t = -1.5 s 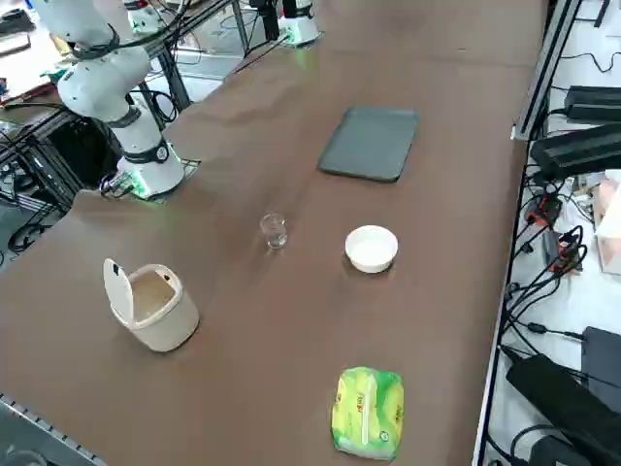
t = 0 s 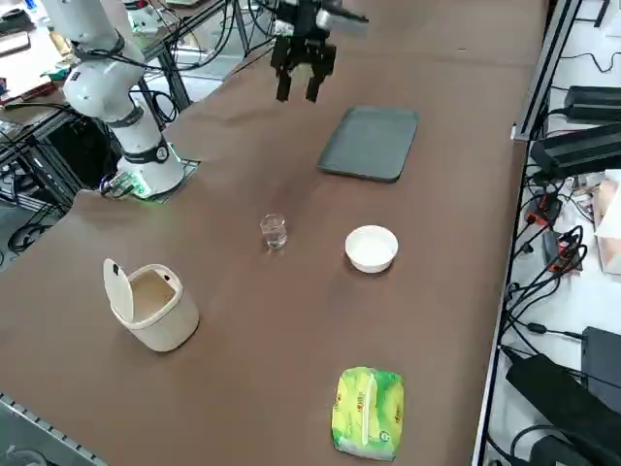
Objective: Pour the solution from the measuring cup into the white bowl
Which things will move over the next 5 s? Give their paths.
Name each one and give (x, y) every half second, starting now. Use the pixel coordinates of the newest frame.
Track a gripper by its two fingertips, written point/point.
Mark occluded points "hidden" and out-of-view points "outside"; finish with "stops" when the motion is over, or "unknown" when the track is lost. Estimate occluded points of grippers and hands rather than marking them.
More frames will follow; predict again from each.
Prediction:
clear measuring cup: (274, 231) (274, 231) (274, 231) (274, 231) (274, 231) (274, 231) (276, 230) (280, 229) (283, 228) (302, 211) (325, 193)
gripper: (281, 99)/(311, 101) (275, 147)/(306, 157) (280, 188)/(311, 200) (279, 202)/(307, 216) (270, 212)/(297, 228) (266, 217)/(291, 233) (262, 220)/(286, 238) (261, 223)/(283, 240) (266, 224)/(286, 238) (289, 209)/(312, 221) (310, 188)/(338, 199)

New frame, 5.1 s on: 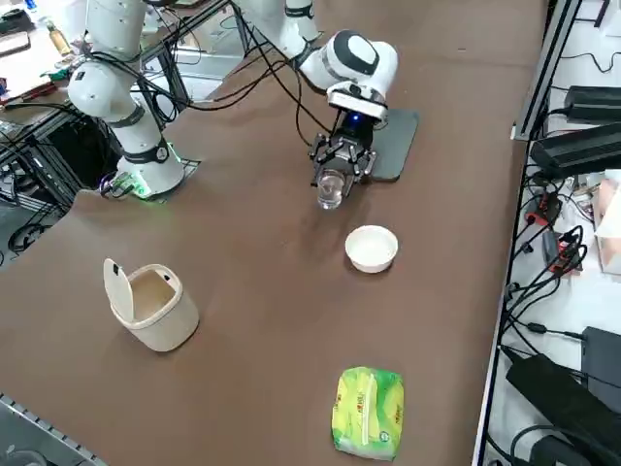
clear measuring cup: (331, 189) (346, 191) (360, 193) (365, 199) (362, 207) (362, 208) (361, 208) (361, 209) (360, 210) hidden hidden
gripper: (314, 187)/(343, 197) (336, 185)/(366, 192) (351, 190)/(381, 194) (351, 203)/(380, 208) (348, 208)/(376, 213) (348, 207)/(375, 211) (347, 206)/(374, 207) (344, 211)/(371, 209) (344, 215)/(370, 210) (355, 213)/(384, 208) (363, 210)/(392, 207)

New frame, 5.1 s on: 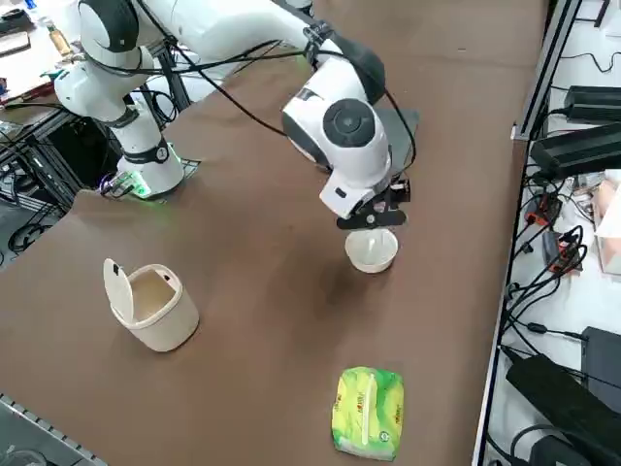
clear measuring cup: hidden hidden (377, 210) (371, 220) (364, 230) (337, 227) (303, 219) (288, 218) (281, 221) stops
gripper: (364, 211)/(393, 208) (363, 219)/(393, 218) (366, 219)/(395, 218) (355, 229)/(384, 226) (345, 237)/(376, 234) (318, 222)/(348, 232) (290, 212)/(313, 230) (272, 215)/(291, 231) (271, 215)/(289, 228) (270, 217)/(288, 230) (269, 212)/(294, 229)

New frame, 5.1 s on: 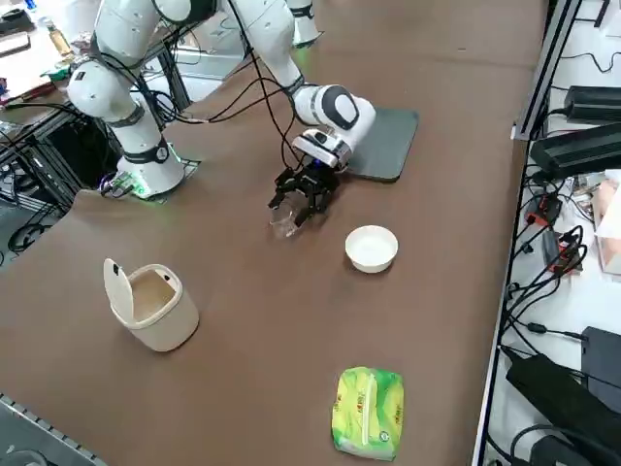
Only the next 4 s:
gripper: (271, 208)/(296, 225) (282, 183)/(310, 201) (298, 137)/(331, 153) (306, 109)/(342, 115) (301, 121)/(332, 107) (299, 86)/(330, 67) (262, 45)/(294, 26) (243, 37)/(272, 17) (252, 44)/(278, 25)

